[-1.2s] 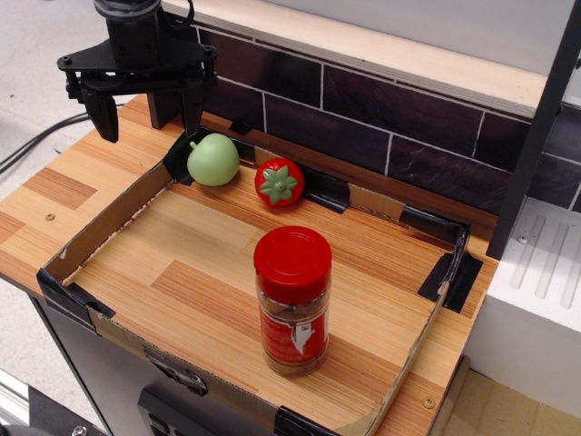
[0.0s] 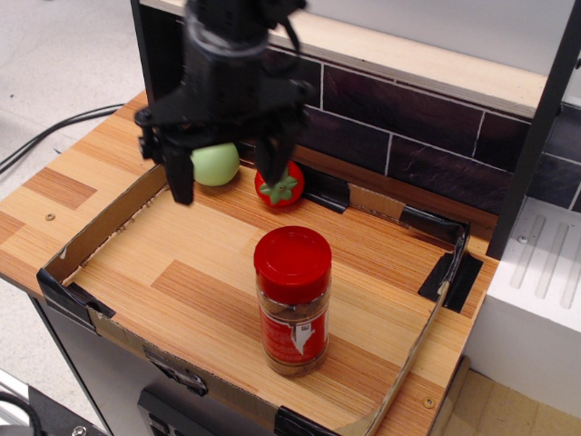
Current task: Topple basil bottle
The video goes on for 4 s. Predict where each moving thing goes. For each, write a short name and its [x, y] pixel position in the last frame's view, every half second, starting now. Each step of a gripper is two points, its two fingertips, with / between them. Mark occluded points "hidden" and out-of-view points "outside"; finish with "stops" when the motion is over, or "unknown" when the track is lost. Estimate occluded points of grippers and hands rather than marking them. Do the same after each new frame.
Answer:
spice bottle with red lid: [293, 300] [293, 300] [293, 300] [293, 302] [299, 306] [302, 291] [306, 276] [295, 275] [294, 289]
black gripper: [183, 203]/[273, 184] [209, 241]/[300, 217] [226, 265]/[314, 230] [244, 290]/[327, 248] [265, 302]/[335, 259] [256, 278]/[315, 235] [246, 255]/[294, 211] [223, 258]/[266, 214] [216, 277]/[263, 237]

